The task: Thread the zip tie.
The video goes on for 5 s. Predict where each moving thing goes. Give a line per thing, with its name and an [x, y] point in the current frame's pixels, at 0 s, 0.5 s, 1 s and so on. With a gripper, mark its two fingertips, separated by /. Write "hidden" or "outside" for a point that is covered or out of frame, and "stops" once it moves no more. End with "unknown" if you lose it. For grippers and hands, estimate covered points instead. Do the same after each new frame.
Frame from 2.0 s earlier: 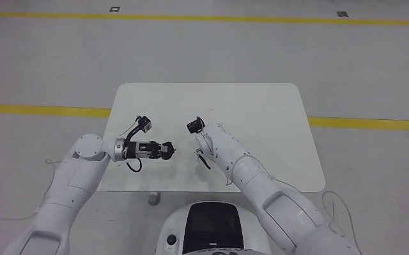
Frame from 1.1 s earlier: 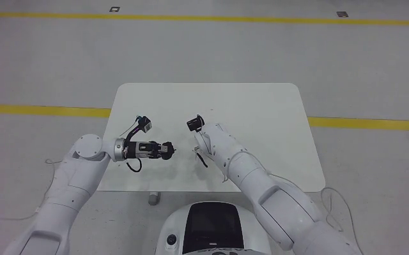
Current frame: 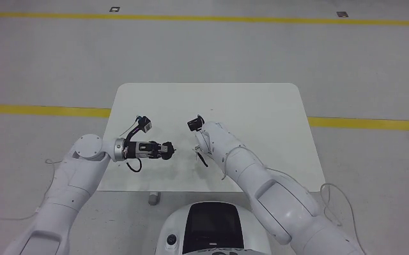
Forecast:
robot's right gripper: [208, 147]/[209, 147] [206, 143]/[207, 143] [206, 142]/[207, 141] [207, 143]/[207, 142] [207, 138]/[207, 137] [205, 135]/[205, 135] [193, 129]/[194, 128] [189, 127]/[190, 127] [178, 127]/[178, 126] [177, 132]/[178, 131] [177, 133]/[177, 133]

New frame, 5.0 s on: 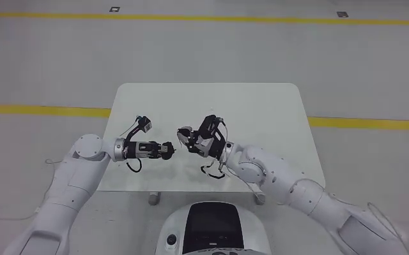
black zip tie: [179, 138] [178, 142] [178, 142] [175, 144] [173, 145] stops
black zip tie: [172, 150] [172, 150] [172, 150] [172, 150] [172, 150] [171, 153] [167, 157] [166, 159] stops
robot's left gripper: [173, 150]/[174, 150] [173, 150]/[174, 150] [173, 150]/[174, 150] [173, 150]/[174, 150] [173, 150]/[174, 150] [173, 154]/[173, 154] [169, 158]/[169, 158] [167, 160]/[167, 160] [167, 160]/[167, 160] [165, 160]/[165, 160] [166, 163]/[166, 163]
robot's right gripper: [177, 133]/[177, 133] [176, 139]/[176, 138] [176, 138]/[176, 138] [174, 140]/[174, 139] stops

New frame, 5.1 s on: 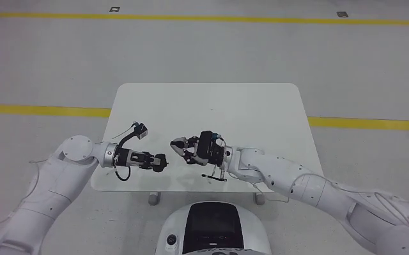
black zip tie: [171, 147] [166, 156] [163, 157] [161, 157] [160, 157] [158, 157] [158, 157] [158, 157] [158, 157] [160, 158] [163, 158]
robot's right gripper: [170, 145]/[170, 144] [164, 157]/[164, 156] [162, 159]/[162, 158] [161, 156]/[161, 155] [159, 159]/[159, 158] [159, 159]/[160, 158] [159, 158]/[159, 158] [159, 159]/[159, 158] [160, 159]/[160, 158] [160, 159]/[160, 159] [163, 159]/[164, 158]

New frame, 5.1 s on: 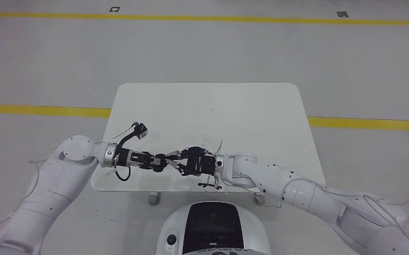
black zip tie: [164, 163] [164, 163] [164, 163] [164, 163] [164, 163] [164, 163] [165, 163] [165, 162] [158, 157] stops
robot's left gripper: [166, 163]/[166, 163] [166, 163]/[166, 163] [166, 163]/[166, 163] [166, 163]/[166, 163] [166, 163]/[166, 163] [166, 163]/[166, 163] [166, 163]/[166, 163] [166, 163]/[166, 163] [159, 157]/[159, 156] stops
robot's right gripper: [164, 159]/[164, 158] [166, 159]/[167, 158] [165, 161]/[165, 160] [163, 163]/[164, 160] [167, 184]/[176, 143] [166, 186]/[177, 143] [169, 188]/[181, 146] [170, 180]/[184, 145] [171, 165]/[184, 141] [172, 156]/[185, 136] [177, 136]/[189, 131]

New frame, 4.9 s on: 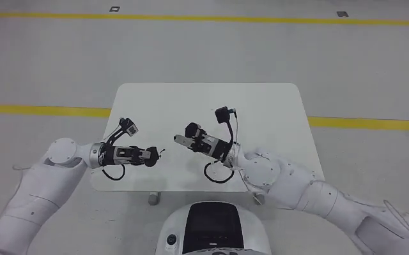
black zip tie: [160, 153] [161, 153] [162, 152] [166, 141] [166, 133] [168, 132] [170, 131] stops
black zip tie: [157, 156] [158, 156] [159, 156] [166, 146] [167, 140] [169, 139] stops
robot's left gripper: [158, 156]/[158, 156] [158, 156]/[158, 156] [161, 156]/[161, 155] [168, 147]/[168, 147] [170, 141]/[169, 141] [173, 135]/[173, 135] [173, 136]/[173, 135] [175, 139]/[174, 138] stops
robot's right gripper: [175, 139]/[187, 129] [181, 141]/[188, 145] [185, 140]/[187, 150] [190, 133]/[183, 153] [191, 135]/[181, 156] [192, 131]/[181, 154] [197, 126]/[183, 149] [194, 126]/[180, 152] [182, 135]/[177, 146] [180, 135]/[176, 145] [181, 135]/[178, 140]

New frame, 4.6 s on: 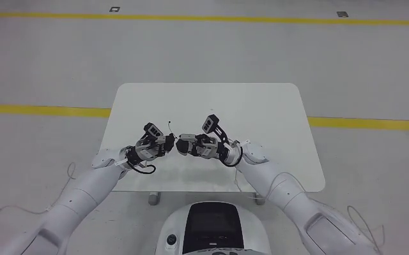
black zip tie: [173, 133] [172, 134] [173, 136] [177, 138] [182, 138] [187, 137] [189, 137] [192, 136] stops
robot's right gripper: [180, 135]/[176, 144] [180, 136]/[178, 140] [180, 137]/[180, 138] [182, 137]/[182, 137] [185, 136]/[185, 136] [188, 135]/[188, 135] [190, 134]/[189, 135] [192, 134]/[191, 134] [193, 133]/[193, 134] stops

